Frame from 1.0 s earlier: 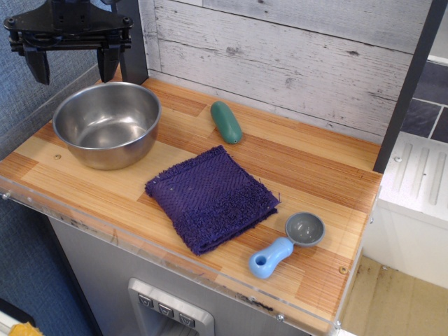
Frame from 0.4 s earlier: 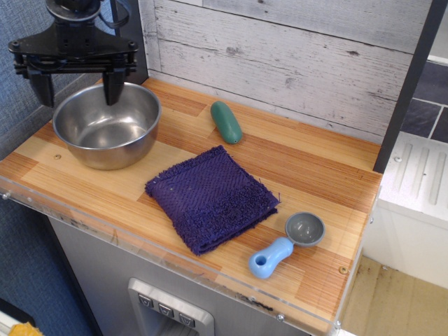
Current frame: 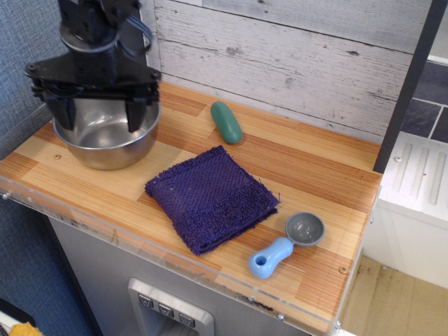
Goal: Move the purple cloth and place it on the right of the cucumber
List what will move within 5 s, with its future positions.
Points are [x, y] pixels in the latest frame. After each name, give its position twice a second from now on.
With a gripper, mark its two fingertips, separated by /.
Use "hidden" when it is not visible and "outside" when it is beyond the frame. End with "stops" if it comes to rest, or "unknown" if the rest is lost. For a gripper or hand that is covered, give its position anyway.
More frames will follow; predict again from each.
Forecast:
purple cloth: [211, 199] [211, 199] [211, 199] [211, 199] [211, 199] [212, 197] [214, 193] [233, 177] [257, 167] [286, 165] [303, 166]
green toy cucumber: [226, 122] [226, 122] [226, 122] [226, 122] [226, 122] [226, 122] [226, 122] [231, 118] [234, 115] stops
black robot gripper: [69, 129]/[133, 132] [103, 165]/[164, 180] [137, 190]/[190, 214] [163, 187]/[212, 211] [162, 182]/[210, 202] [165, 187]/[212, 207] [173, 195]/[218, 214] [193, 180]/[238, 197] [217, 170]/[261, 187] [246, 167]/[291, 185] [263, 165]/[310, 183]

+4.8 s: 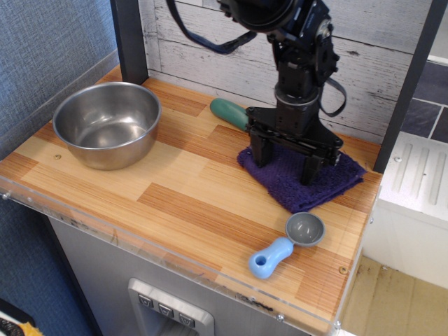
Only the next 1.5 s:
black robot gripper: [260, 167]/[306, 185] [267, 163]/[316, 181] [264, 131]/[317, 147] [259, 107]/[314, 120]

